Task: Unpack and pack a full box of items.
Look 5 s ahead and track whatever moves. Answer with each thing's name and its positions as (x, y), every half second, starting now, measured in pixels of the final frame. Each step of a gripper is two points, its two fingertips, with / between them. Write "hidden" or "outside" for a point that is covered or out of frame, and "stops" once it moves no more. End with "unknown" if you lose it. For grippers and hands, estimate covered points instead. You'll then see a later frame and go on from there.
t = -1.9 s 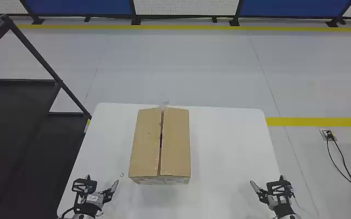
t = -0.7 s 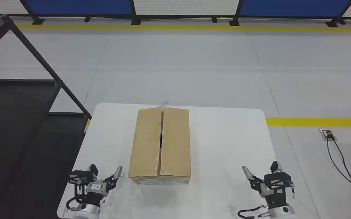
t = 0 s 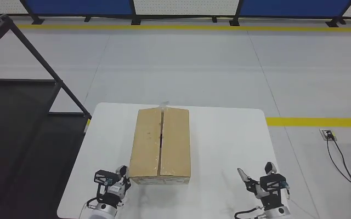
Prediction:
cardboard box: (161, 146) (167, 146) (171, 146) (175, 145) (178, 145) (178, 145) (178, 145) (179, 143) (182, 139) (184, 137) (185, 136)
robot's left gripper: (123, 165)/(130, 167) (141, 167)/(141, 167) (160, 171)/(160, 171) (140, 162)/(141, 162) (110, 158)/(126, 159) (90, 160)/(122, 154) stops
robot's right gripper: (237, 170)/(271, 164) (239, 172)/(273, 165) (245, 174)/(279, 168) (220, 196)/(252, 172) (215, 200)/(247, 174) (184, 199)/(213, 174) (170, 193)/(201, 175) (175, 183)/(207, 169) (191, 174)/(225, 163) (205, 168)/(238, 156) (209, 173)/(240, 154)

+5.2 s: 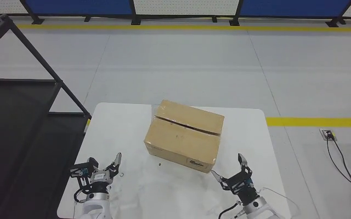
cardboard box: (185, 136) (185, 136) (185, 136) (185, 136) (185, 137) (184, 138) (183, 145) (183, 150) (184, 151) (188, 153) (189, 154)
robot's left gripper: (90, 159)/(122, 153) (92, 154)/(125, 148) (95, 151)/(127, 146) (93, 152)/(125, 145) (91, 152)/(123, 145) (89, 153)/(121, 145) (88, 153)/(119, 145) (95, 154)/(127, 149) (111, 151)/(142, 152) (121, 154)/(152, 160) (105, 151)/(137, 154)
robot's right gripper: (209, 173)/(241, 154) (210, 158)/(233, 145) (213, 152)/(233, 143) (217, 142)/(224, 142) (210, 138)/(215, 139) (206, 143)/(207, 143) (205, 156)/(205, 155) (206, 164)/(206, 161) (229, 179)/(224, 161) (239, 190)/(234, 170) (243, 185)/(237, 165)

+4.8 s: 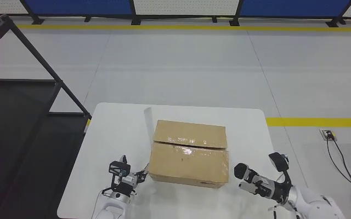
robot's left gripper: (122, 156)/(152, 164) (107, 137)/(138, 140) (109, 133)/(140, 138) (126, 123)/(151, 136) (132, 116)/(155, 129) (113, 120)/(141, 126) (96, 135)/(127, 138) (94, 139)/(125, 142) (74, 147)/(107, 145) (67, 151)/(100, 148) (40, 162)/(76, 152)
robot's right gripper: (242, 187)/(236, 167) (252, 184)/(244, 164) (258, 186)/(252, 166) (264, 180)/(256, 163) (267, 183)/(259, 165) (260, 181)/(253, 164) (251, 177)/(245, 160) (248, 175)/(243, 158) (248, 175)/(242, 158) (243, 174)/(238, 158) (241, 174)/(236, 157)

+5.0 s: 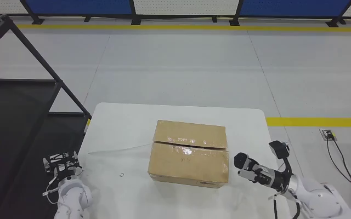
robot's left gripper: (40, 162)/(76, 152) (30, 165)/(69, 150) (53, 147)/(92, 143) (65, 146)/(101, 143) (87, 146)/(117, 154) (94, 144)/(123, 155) (114, 155)/(137, 182) (131, 160)/(152, 188) (133, 159)/(154, 185) stops
robot's right gripper: (241, 174)/(236, 157) (238, 172)/(234, 156) (241, 159)/(240, 147) (241, 154)/(241, 147) (231, 161)/(228, 153) (233, 178)/(219, 163) (226, 210)/(217, 185) (227, 208)/(215, 185) (249, 163)/(226, 158) (239, 150)/(223, 155) (229, 137)/(220, 152)

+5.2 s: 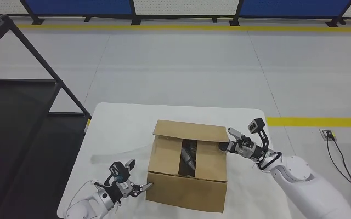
robot's left gripper: (133, 159)/(154, 185) (133, 159)/(154, 185) (133, 159)/(154, 185) (133, 159)/(154, 185) (133, 159)/(154, 185) (132, 158)/(154, 184) (119, 153)/(140, 170) (122, 153)/(148, 168) (128, 154)/(153, 170) (129, 155)/(154, 173) (115, 152)/(141, 165)
robot's right gripper: (231, 129)/(220, 143) (233, 101)/(221, 116) (233, 100)/(221, 116) (215, 91)/(215, 109) (210, 97)/(217, 116) (215, 89)/(216, 108) (201, 104)/(195, 121) (192, 116)/(191, 133) (180, 126)/(188, 142) (173, 130)/(184, 145) (170, 128)/(179, 143)

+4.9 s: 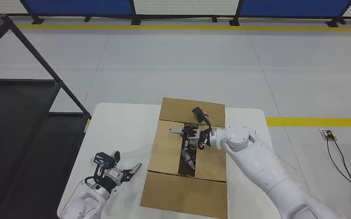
robot's left gripper: (116, 152)/(142, 165) (108, 150)/(134, 162) (116, 152)/(144, 173) (117, 145)/(146, 161) (96, 145)/(125, 153) (101, 150)/(128, 159) (102, 149)/(129, 160) (90, 139)/(122, 152) (108, 130)/(143, 157) (169, 132)/(195, 161) (168, 134)/(192, 159)
robot's right gripper: (170, 129)/(180, 144) (166, 121)/(172, 136) (151, 117)/(157, 130) (142, 127)/(148, 137) (156, 124)/(155, 133) (191, 115)/(179, 123) (200, 116)/(186, 125) (198, 125)/(189, 130) (222, 132)/(209, 130) (258, 144)/(242, 136) (257, 144)/(241, 136)

